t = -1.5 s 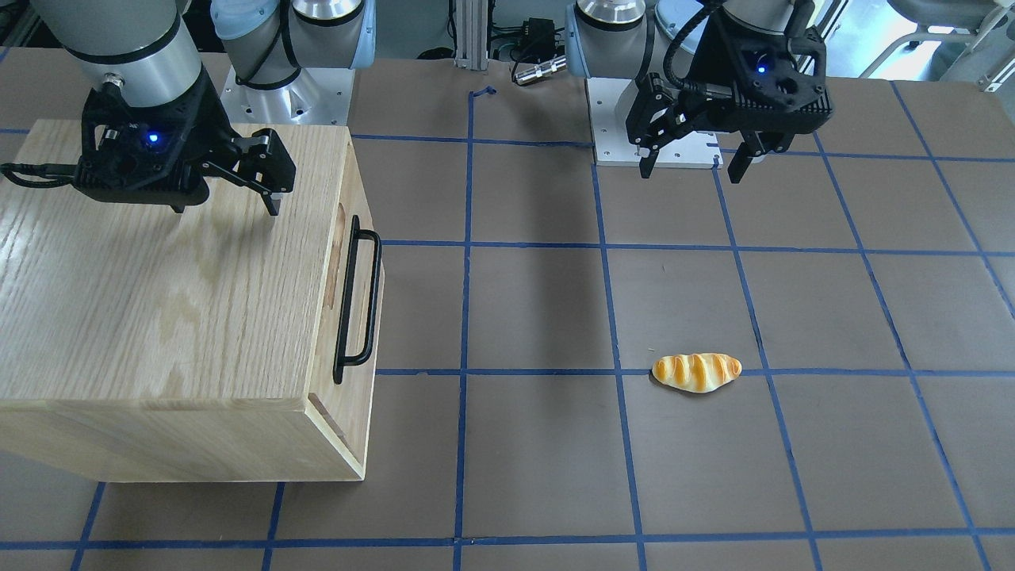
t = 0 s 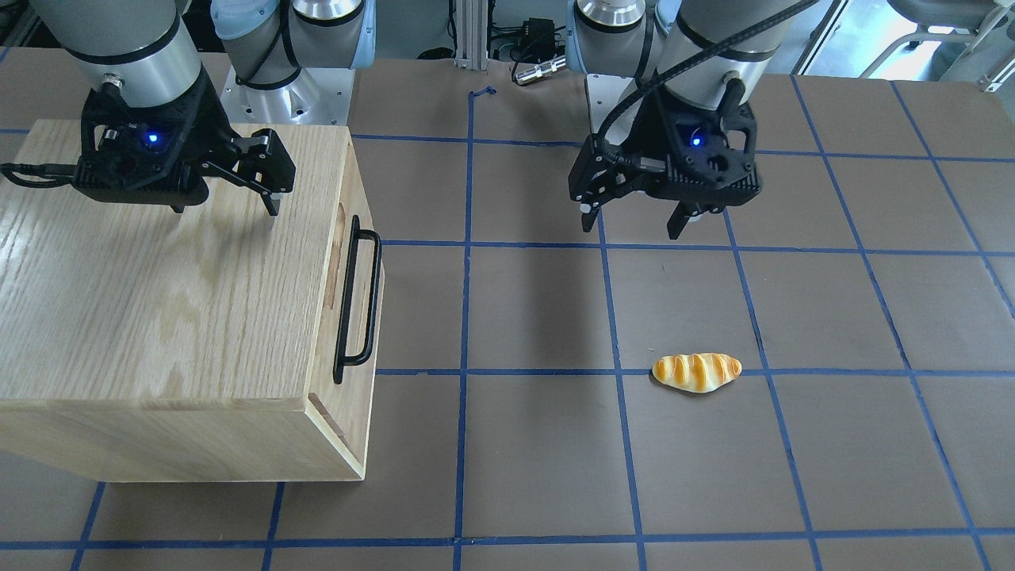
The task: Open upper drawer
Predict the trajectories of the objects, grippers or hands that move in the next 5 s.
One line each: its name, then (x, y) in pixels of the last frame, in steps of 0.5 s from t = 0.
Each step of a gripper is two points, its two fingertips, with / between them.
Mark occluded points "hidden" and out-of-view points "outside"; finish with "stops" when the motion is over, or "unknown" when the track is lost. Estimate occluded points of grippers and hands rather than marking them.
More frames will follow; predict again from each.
wooden upper drawer with black handle: (254, 290) (254, 290) (254, 290) (254, 290) (254, 290) (256, 290) (263, 290) (283, 290) (307, 290) (331, 290) (359, 290)
robot's left gripper: (665, 234)/(587, 227) (563, 286)/(489, 279) (475, 300)/(404, 301) (438, 294)/(369, 300) (431, 296)/(363, 301) (439, 302)/(369, 302) (447, 304)/(377, 300) (459, 301)/(389, 291) (484, 310)/(416, 299) (509, 314)/(441, 302) (533, 307)/(466, 294)

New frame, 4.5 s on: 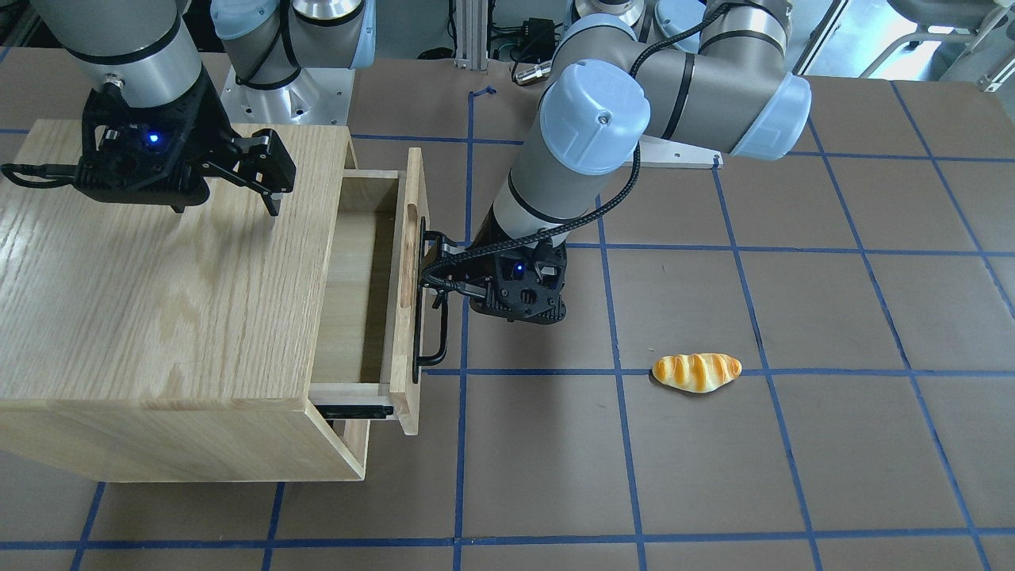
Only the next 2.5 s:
wooden upper drawer with black handle: (330, 290) (358, 290) (385, 290) (402, 290) stops
robot's left gripper: (507, 314)/(439, 302) (531, 308)/(464, 294) (559, 299)/(494, 283) (581, 295)/(516, 276) (629, 265)/(559, 248) (722, 210)/(643, 203)

